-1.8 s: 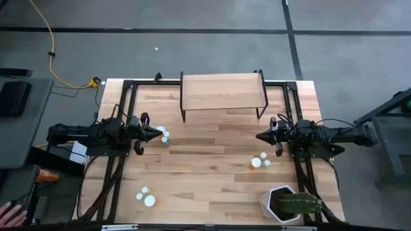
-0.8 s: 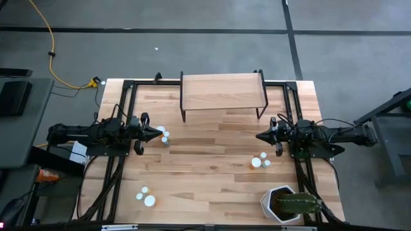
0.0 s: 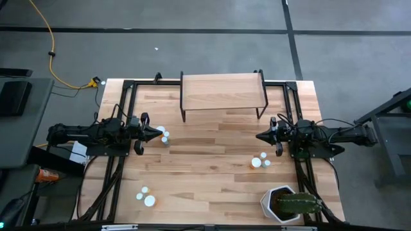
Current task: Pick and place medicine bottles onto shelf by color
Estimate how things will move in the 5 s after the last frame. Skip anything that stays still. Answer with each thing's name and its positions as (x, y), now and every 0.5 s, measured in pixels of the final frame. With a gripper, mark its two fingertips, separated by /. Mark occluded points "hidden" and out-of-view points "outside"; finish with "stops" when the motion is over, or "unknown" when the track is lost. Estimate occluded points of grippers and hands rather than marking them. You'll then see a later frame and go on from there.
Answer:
robot's right gripper: (255, 137)/(255, 137) (255, 137)/(255, 137) (255, 137)/(255, 137) (255, 136)/(255, 136) (274, 107)/(274, 107) (264, 113)/(264, 111) (260, 138)/(262, 130) (262, 164)/(263, 150) (255, 170)/(256, 156) stops

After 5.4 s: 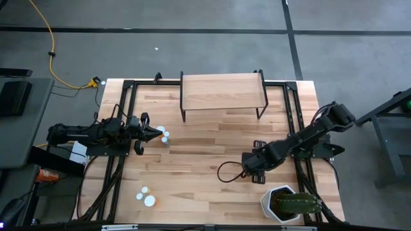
robot's left gripper: (162, 133)/(162, 134) (162, 133)/(162, 134) (162, 133)/(162, 134) (162, 133)/(162, 134) (162, 133)/(162, 134) (162, 133)/(162, 134) (162, 133)/(162, 134) (162, 133)/(162, 134) (161, 130)/(161, 130) (152, 114)/(152, 114) (165, 112)/(165, 118)
robot's right gripper: (252, 169)/(253, 160) (239, 129)/(242, 119) (254, 83)/(261, 78) (251, 77)/(258, 72) (252, 76)/(260, 72) (251, 76)/(260, 72) (250, 73)/(259, 69) (239, 73)/(247, 66) (236, 117)/(239, 110) (240, 139)/(241, 128) (236, 133)/(237, 122)

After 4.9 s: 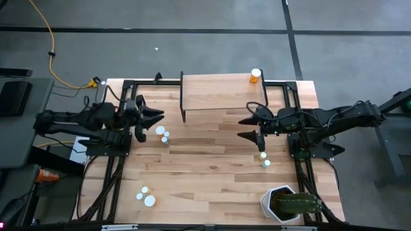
orange pill bottle with white cap: (161, 132) (161, 132) hidden hidden hidden (161, 132) (161, 132) (161, 132) (161, 132) (161, 128) (162, 120)
robot's left gripper: (164, 112)/(165, 116) (162, 116)/(163, 127) (155, 122)/(160, 134) (152, 126)/(161, 132) (153, 125)/(164, 129) (152, 126)/(164, 126) (153, 128)/(165, 128) (155, 131)/(167, 131) (157, 131)/(166, 131) (158, 130)/(165, 130) (158, 122)/(164, 124)

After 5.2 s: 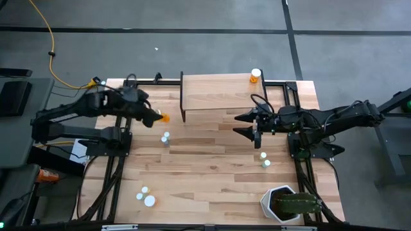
orange pill bottle with white cap: (162, 117) (187, 107) (220, 97) (232, 96) (230, 96) (229, 96) (229, 95) (229, 94) hidden hidden hidden
robot's left gripper: (158, 114)/(163, 117) (181, 102)/(184, 109) (218, 92)/(222, 101) (231, 92)/(234, 99) (228, 93)/(231, 101) (228, 94)/(231, 101) (228, 93)/(231, 101) (229, 91)/(232, 99) (231, 91)/(234, 99) stops
robot's right gripper: (233, 129)/(234, 119) (235, 120)/(235, 109) (240, 108)/(241, 97) (241, 104)/(242, 94) (240, 100)/(244, 91) (246, 92)/(246, 92) (234, 97)/(234, 97) stops

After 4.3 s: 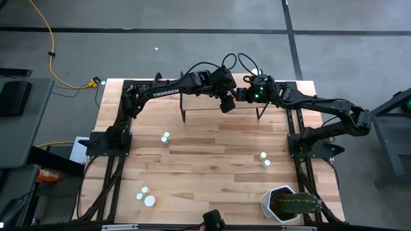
orange pill bottle with white cap: hidden hidden hidden hidden hidden (223, 98) (224, 99) (225, 99) (224, 99) (219, 97) (213, 94)
robot's left gripper: (231, 91)/(234, 99) (232, 89)/(236, 99) (231, 88)/(235, 98) (221, 83)/(226, 93) (219, 98)/(224, 108) (218, 96)/(223, 105) (220, 101)/(225, 110) (221, 100)/(225, 108) (221, 101)/(225, 107) (219, 94)/(223, 100) (209, 93)/(212, 99)
robot's right gripper: (234, 95)/(234, 95) (233, 94)/(233, 94) (234, 94)/(234, 94) (243, 84)/(243, 84) (246, 83)/(246, 83) (246, 84)/(246, 84) (246, 84)/(246, 84) (246, 84)/(246, 84) (245, 85)/(245, 85) (241, 83)/(241, 83) (239, 103)/(240, 96)

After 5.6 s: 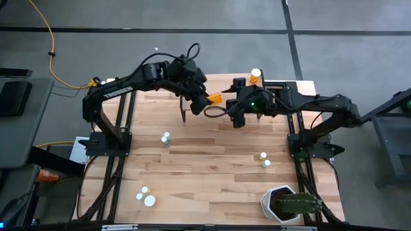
orange pill bottle with white cap: (213, 99) (212, 99) (212, 99) (212, 99) (215, 98) (226, 96) (237, 94) (240, 95) (237, 96) (236, 98) (235, 99)
robot's left gripper: (208, 97)/(211, 102) (208, 95)/(211, 101) (208, 95)/(211, 101) (208, 93)/(212, 99) (204, 80)/(209, 87) (193, 62)/(197, 70) (188, 70)/(189, 79) (207, 78)/(211, 83) (224, 89)/(224, 89) (230, 95)/(230, 95) (230, 95)/(230, 95)
robot's right gripper: (222, 108)/(222, 92) (213, 108)/(212, 93) (213, 104)/(212, 92) (212, 102)/(212, 94) (218, 103)/(218, 95) (249, 100)/(253, 94) (245, 92)/(250, 89) (237, 98)/(242, 94) (235, 100)/(239, 95) (234, 103)/(236, 98) (233, 105)/(235, 100)

